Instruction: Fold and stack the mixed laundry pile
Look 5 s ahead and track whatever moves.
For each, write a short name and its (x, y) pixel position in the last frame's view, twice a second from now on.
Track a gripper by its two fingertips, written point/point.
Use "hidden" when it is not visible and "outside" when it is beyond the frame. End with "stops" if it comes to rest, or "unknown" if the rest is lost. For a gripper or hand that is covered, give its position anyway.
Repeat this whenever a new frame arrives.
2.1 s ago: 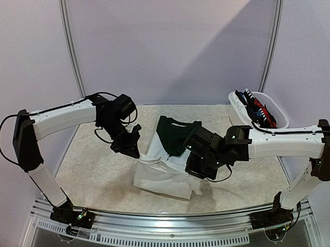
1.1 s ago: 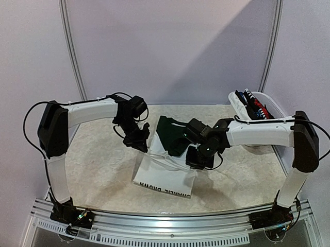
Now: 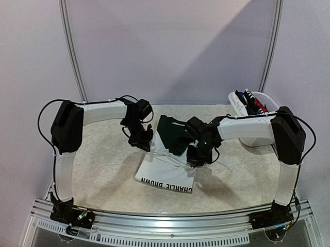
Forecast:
robot's left gripper: (149, 150)/(149, 150) (143, 136)/(152, 135) (118, 134)/(136, 134) (124, 158)/(135, 161) (138, 166)/(146, 167) (139, 166)/(147, 168) (138, 166)/(145, 167) (152, 163)/(157, 164) (160, 158)/(165, 159) (162, 136)/(167, 137) (149, 157)/(154, 158)
robot's right gripper: (193, 165)/(193, 165) (192, 148)/(204, 151) (192, 132)/(208, 135) (168, 145)/(176, 146) (167, 163)/(171, 163) (174, 163)/(177, 162) (178, 141)/(181, 141) (191, 145)/(195, 145) (201, 150)/(204, 150) (199, 146)/(202, 147) (173, 162)/(176, 162)

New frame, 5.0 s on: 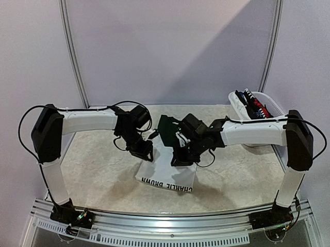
robot's left gripper: (148, 160)/(153, 161) (144, 177)/(148, 178) (145, 178)/(149, 179) (146, 178)/(149, 179) (138, 178)/(142, 179) (123, 164)/(135, 166) (127, 177)/(136, 178) (130, 179)/(138, 180) (134, 185)/(140, 185) (139, 187)/(143, 188) (143, 188)/(143, 188)
robot's right gripper: (172, 164)/(175, 164) (177, 184)/(179, 184) (180, 186)/(182, 186) (187, 189)/(188, 189) (205, 195)/(207, 195) (201, 188)/(209, 190) (185, 194)/(193, 197) (186, 196)/(189, 197) (193, 198)/(194, 198) stops

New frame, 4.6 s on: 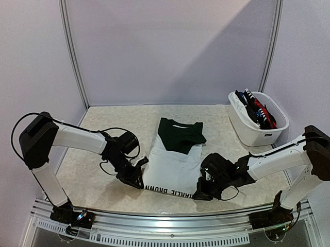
robot's left gripper: (140, 188)/(143, 188) (142, 188)/(142, 188) (141, 181)/(141, 181) (136, 181)/(136, 181) (132, 174)/(132, 174) (138, 154)/(138, 154) (146, 136)/(146, 136) (152, 129)/(152, 129) (153, 132)/(153, 132) (154, 134)/(154, 134) (151, 134)/(157, 132)
robot's right gripper: (194, 198)/(194, 198) (196, 197)/(197, 197) (200, 192)/(201, 193) (200, 192)/(200, 192) (202, 183)/(202, 184) (204, 166)/(205, 166) (206, 147)/(207, 147) (207, 140)/(207, 140) (205, 140)/(205, 140) (202, 143)/(202, 143) (196, 138)/(205, 140)

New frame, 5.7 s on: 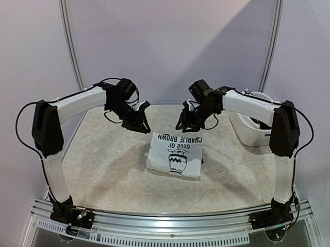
robot's left gripper: (148, 132)/(150, 132) (156, 153)/(157, 153) (149, 170)/(149, 170) (152, 152)/(154, 152) (160, 153)/(162, 153) (167, 166)/(168, 166) (161, 169)/(162, 169) (161, 153)/(163, 154) (158, 144)/(160, 144) (156, 151)/(158, 151) (153, 158)/(155, 158)
robot's right gripper: (177, 128)/(184, 131) (175, 144)/(176, 145) (177, 145)/(177, 145) (176, 136)/(179, 137) (176, 156)/(178, 156) (183, 174)/(184, 174) (189, 176)/(190, 177) (191, 165)/(191, 165) (191, 143)/(193, 144) (196, 143)/(198, 143) (197, 143)/(198, 143)

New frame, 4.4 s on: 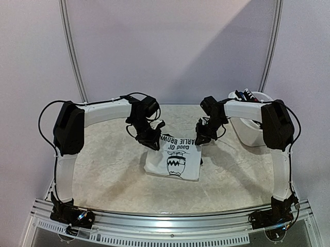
white and green Charlie Brown T-shirt: (173, 157) (174, 156) (173, 156) (173, 156) (173, 156) (173, 156) (173, 156) (168, 154) (160, 153) (129, 148) (97, 145)
robot's left gripper: (157, 149)/(159, 150) (154, 157)/(155, 157) (151, 157)/(154, 157) (139, 135)/(150, 136) (120, 123)/(139, 125) (136, 149)/(148, 150) (143, 158)/(150, 158) (151, 157)/(152, 157) (137, 152)/(137, 152) (106, 147)/(106, 147) (76, 141)/(77, 141)
robot's right gripper: (196, 143)/(198, 143) (197, 143)/(198, 144) (193, 138)/(195, 139) (195, 128)/(198, 129) (195, 120)/(204, 122) (214, 130)/(227, 135) (222, 133)/(235, 138) (224, 133)/(237, 138) (224, 133)/(237, 138) (221, 134)/(234, 139) (214, 133)/(227, 138)

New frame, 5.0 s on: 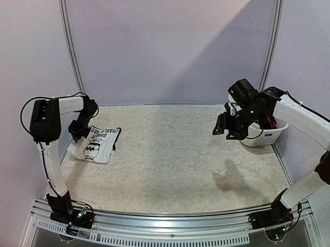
white and green Charlie Brown T-shirt: (95, 145) (86, 144) (82, 144) stops
robot's left gripper: (75, 140)/(75, 141) (64, 139)/(64, 139) (53, 126)/(70, 131) (52, 114)/(71, 116) (49, 113)/(69, 110) (73, 119)/(88, 112) (97, 130)/(110, 127) (110, 135)/(121, 133) (116, 133)/(127, 131) (120, 134)/(131, 133) (122, 134)/(132, 133)
robot's right gripper: (213, 133)/(227, 138) (209, 131)/(222, 135) (209, 131)/(222, 135) (210, 113)/(224, 118) (212, 95)/(233, 103) (228, 89)/(249, 98) (241, 95)/(254, 104) (242, 102)/(251, 109) (247, 99)/(256, 106) (267, 100)/(275, 111) (267, 102)/(274, 112)

